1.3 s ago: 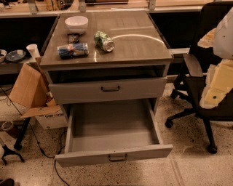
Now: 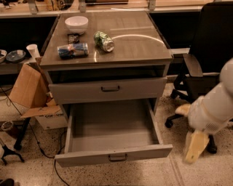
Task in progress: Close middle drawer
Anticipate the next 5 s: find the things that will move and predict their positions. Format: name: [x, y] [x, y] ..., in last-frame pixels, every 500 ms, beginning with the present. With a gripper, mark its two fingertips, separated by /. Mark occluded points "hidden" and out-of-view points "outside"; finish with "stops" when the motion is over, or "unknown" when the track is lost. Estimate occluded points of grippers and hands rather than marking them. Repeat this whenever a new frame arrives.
gray drawer with black handle: [113, 133] [113, 133] [113, 133] [113, 133] [113, 133] [113, 133] [113, 132] [113, 132] [113, 132] [113, 131] [113, 127]
robot gripper: [176, 111]/[189, 162] [170, 132]/[178, 180] [162, 141]/[167, 185] [159, 148]/[163, 178] [157, 156]/[159, 170] [154, 160]/[155, 164] [151, 159]/[152, 163] [147, 157]/[148, 161] [141, 156]/[142, 159] [136, 155]/[137, 158] [134, 148]/[133, 163]

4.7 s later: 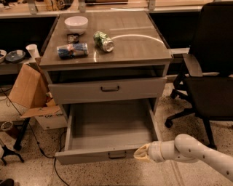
gray drawer with black handle: [113, 131] [112, 125] [111, 117] [111, 115] [111, 115] [111, 115] [111, 115] [111, 114] [111, 112] [111, 109] [110, 106]
robot gripper: [134, 155]/[135, 157] [135, 144]/[134, 163] [138, 130]/[135, 165] [137, 128]/[133, 161] [134, 130]/[131, 154] [131, 132]/[129, 144] [128, 133]/[128, 135] [127, 130]/[127, 133] [127, 127]/[127, 129] [125, 124]/[125, 126] [126, 118]/[124, 132]

